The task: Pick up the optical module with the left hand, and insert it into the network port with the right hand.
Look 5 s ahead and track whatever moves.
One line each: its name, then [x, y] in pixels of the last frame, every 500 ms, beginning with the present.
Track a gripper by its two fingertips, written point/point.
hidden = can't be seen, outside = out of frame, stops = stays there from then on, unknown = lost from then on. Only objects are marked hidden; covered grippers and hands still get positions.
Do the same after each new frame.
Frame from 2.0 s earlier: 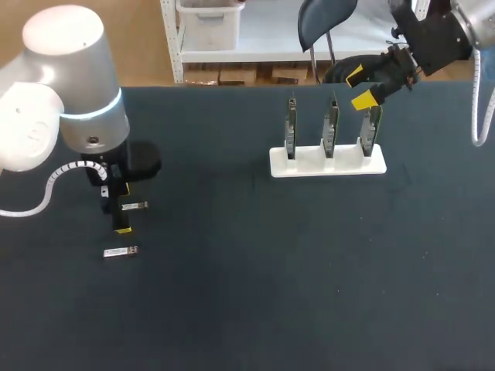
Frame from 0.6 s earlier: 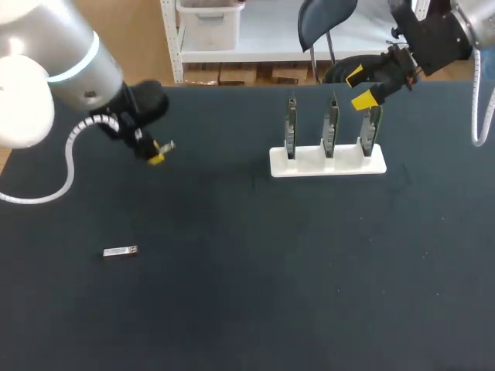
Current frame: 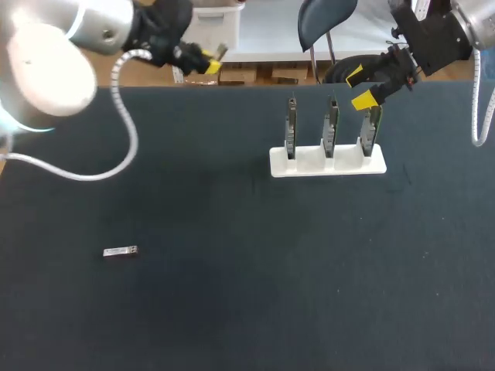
small silver optical module: [217, 58] [271, 41] [293, 48] [315, 56] [334, 64] [341, 70] [340, 73] [339, 76] stops
robot's left gripper: [212, 63]/[215, 67] [269, 47]/[272, 51] [297, 46]/[299, 51] [320, 56]/[322, 60] [333, 70]/[334, 74] [341, 75]/[342, 79] [341, 78]/[342, 82] [339, 81]/[341, 85] [338, 82]/[339, 86] stops

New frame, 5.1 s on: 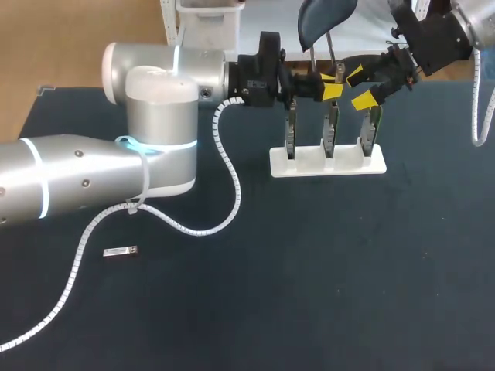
robot's left gripper: [339, 85]/[340, 89] [338, 87]/[339, 90] [339, 89]/[340, 92] [339, 89]/[340, 92] [339, 89]/[340, 92] [339, 89]/[340, 92] [339, 89]/[340, 92] [339, 89]/[340, 92] [339, 89]/[340, 92] [337, 84]/[342, 97] [329, 82]/[339, 104]
robot's right gripper: [355, 104]/[349, 84] [355, 104]/[349, 84] [355, 104]/[349, 84] [356, 102]/[350, 81] [358, 87]/[350, 63] [348, 86]/[339, 62] [344, 85]/[334, 61] [341, 82]/[332, 61] [337, 74]/[335, 71] stops

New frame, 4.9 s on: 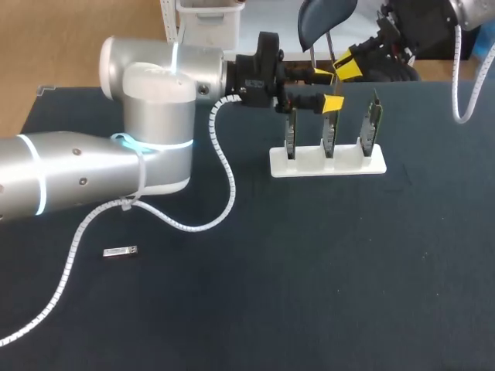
small silver optical module: [338, 82] [338, 82] [338, 82] [338, 82] [339, 83] [339, 84] [338, 87] [335, 87] [334, 89] [334, 94] [334, 96]
robot's left gripper: [332, 80]/[341, 102] [322, 84]/[331, 110] [317, 85]/[325, 108] [322, 88]/[328, 111] stops
robot's right gripper: [338, 73]/[336, 70] [338, 73]/[337, 70] [339, 73]/[337, 70] [339, 74]/[337, 70] [338, 74]/[337, 70] [338, 76]/[337, 73] [338, 81]/[336, 77] [335, 82]/[333, 78] [333, 83]/[332, 79] [334, 86]/[332, 79] [342, 87]/[333, 64]

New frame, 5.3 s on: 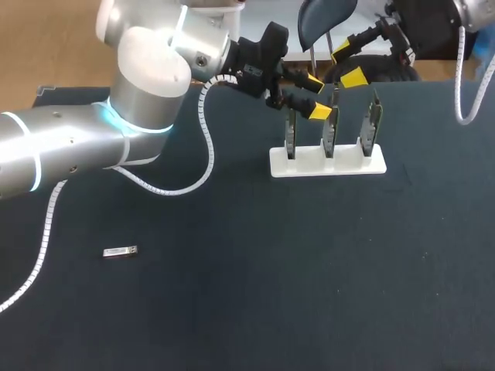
small silver optical module: [334, 97] [334, 97] [334, 98] [334, 102] [333, 108] stops
robot's right gripper: [343, 82]/[334, 59] [335, 74]/[334, 70] [334, 78]/[334, 78] [333, 89]/[333, 89] [332, 95]/[332, 94] [332, 97]/[332, 97] [331, 84]/[330, 84] [360, 69]/[360, 69] [389, 78]/[389, 77] [399, 89]/[399, 89] [397, 90]/[397, 90]

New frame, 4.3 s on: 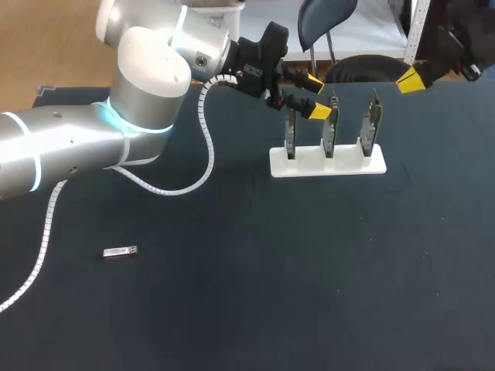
robot's left gripper: [321, 89]/[328, 112] [321, 89]/[328, 112] [321, 89]/[328, 112] [321, 89]/[328, 112] [319, 70]/[326, 94] [273, 33]/[279, 67] [184, 69]/[194, 104] [118, 135]/[129, 172] [94, 191]/[102, 235] [96, 216]/[100, 257] [103, 232]/[103, 274]
robot's right gripper: [399, 87]/[399, 87] [398, 89]/[398, 89] [398, 90]/[396, 86] [402, 99]/[391, 78] stops

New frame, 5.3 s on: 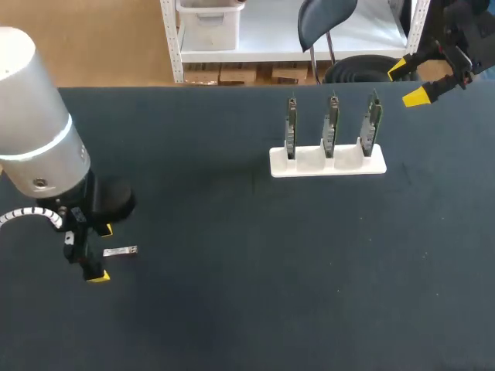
small silver optical module: [120, 251] [120, 251] [120, 251] [120, 251] [126, 240] [130, 169] [168, 74] [237, 27] [293, 22] [335, 26] [366, 36]
robot's left gripper: [106, 236]/[103, 277] [107, 239]/[104, 279] [109, 243]/[107, 283] [110, 250]/[108, 278] [113, 257]/[113, 262] [119, 186]/[121, 191] [149, 75]/[152, 79] [233, 31]/[235, 36] [293, 28]/[295, 33] [335, 37]/[336, 42] [371, 47]/[371, 50]

